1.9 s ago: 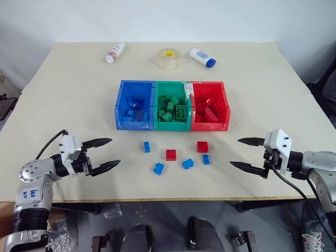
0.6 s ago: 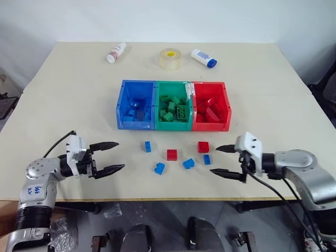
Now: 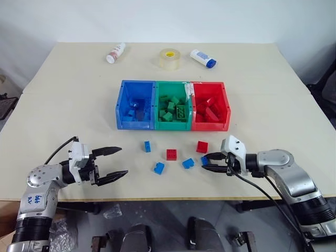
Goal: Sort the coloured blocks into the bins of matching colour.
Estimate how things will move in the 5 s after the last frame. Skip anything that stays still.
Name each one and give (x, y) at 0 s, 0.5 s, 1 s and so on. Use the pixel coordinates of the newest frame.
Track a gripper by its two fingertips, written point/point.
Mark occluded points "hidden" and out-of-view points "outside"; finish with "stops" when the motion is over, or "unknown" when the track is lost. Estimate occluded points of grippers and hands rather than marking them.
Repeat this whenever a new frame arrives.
small narrow blue block: (205, 161) (182, 122) (144, 113) (137, 112) (140, 111) stops
red square block: (202, 147) (201, 147) (199, 147) (199, 147) (201, 147) (202, 146) (201, 142) (205, 110) (207, 101) stops
left gripper: (122, 149)/(128, 171) (122, 146)/(129, 168) (124, 141)/(131, 163) (126, 140)/(133, 162) (124, 142)/(130, 164) (125, 147)/(129, 171) (125, 153)/(127, 179) (128, 150)/(129, 176) (128, 147)/(130, 172) (125, 146)/(128, 170) (129, 153)/(131, 180)
right gripper: (204, 156)/(202, 166) (183, 117)/(178, 129) (152, 85)/(142, 99) (184, 118)/(177, 139) (225, 146)/(219, 167) (210, 140)/(204, 158) (203, 136)/(198, 148) (211, 93)/(201, 106) (230, 121)/(220, 141) (239, 145)/(235, 169) (188, 153)/(187, 173)

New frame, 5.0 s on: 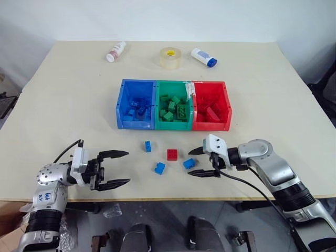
blue studded block: (189, 164) (166, 168) (166, 167) (166, 166) (165, 166) (170, 160) (146, 106) (133, 110) (131, 114) (135, 114) (137, 113)
red four-stud block: (172, 155) (166, 152) (165, 151) (163, 151) (161, 150) (161, 150) (158, 150) (156, 150) (157, 150) (159, 150) (161, 150)
left gripper: (129, 153)/(131, 180) (126, 157)/(128, 184) (126, 158)/(128, 185) (126, 158)/(128, 185) (127, 159)/(129, 186) (126, 160)/(129, 186) (127, 157)/(130, 184) (128, 156)/(131, 183) (129, 155)/(131, 182) (127, 155)/(129, 181) (138, 156)/(140, 184)
right gripper: (188, 153)/(187, 173) (183, 155)/(183, 156) (176, 155)/(176, 164) (170, 155)/(169, 172) (163, 156)/(163, 176) (167, 154)/(167, 166) (147, 99)/(142, 112) (146, 89)/(139, 109) (175, 124)/(174, 150) (178, 145)/(178, 170) (181, 153)/(182, 178)

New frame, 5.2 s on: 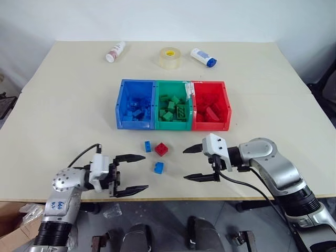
blue studded block: (159, 168) (161, 167) (161, 157) (152, 122) (144, 95) (144, 104) (143, 111) stops
small narrow blue block: (148, 146) (151, 145) (152, 145) (151, 146) (150, 146) (151, 146) (152, 145) (152, 144) (152, 140) (135, 100) (139, 106)
left gripper: (146, 157)/(149, 186) (162, 155)/(166, 180) (163, 151)/(164, 163) (153, 116)/(156, 127) (140, 95)/(147, 107) (131, 119)/(137, 137) (129, 138)/(134, 160) (151, 136)/(155, 154) (155, 135)/(156, 146) (139, 85)/(150, 98) (129, 98)/(139, 119)
right gripper: (183, 152)/(183, 177) (196, 148)/(193, 171) (207, 145)/(202, 169) (208, 144)/(205, 168) (208, 142)/(205, 166) (208, 141)/(205, 166) (207, 141)/(205, 166) (208, 142)/(204, 167) (210, 143)/(205, 167) (211, 138)/(206, 162) (212, 139)/(207, 162)

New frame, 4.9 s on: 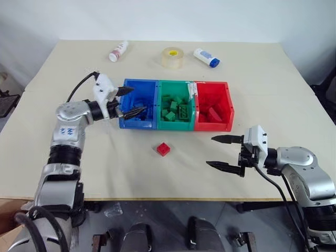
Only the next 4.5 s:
red four-stud block: (163, 149) (163, 149) (165, 149) (175, 152) (198, 186) (187, 227) (171, 241) (183, 242) stops
left gripper: (134, 88)/(146, 108) (105, 140)/(107, 163) (148, 139)/(150, 162) (170, 143)/(173, 159) (173, 148)/(173, 149) (175, 146)/(175, 148) (172, 143)/(172, 145) (159, 141)/(160, 146) (136, 137)/(141, 147) (117, 133)/(128, 150)
right gripper: (211, 139)/(206, 162) (214, 139)/(210, 163) (214, 138)/(211, 162) (217, 139)/(211, 163) (220, 139)/(213, 163) (221, 140)/(214, 163) (222, 139)/(216, 163) (223, 140)/(217, 164) (225, 140)/(220, 164) (227, 138)/(222, 160)

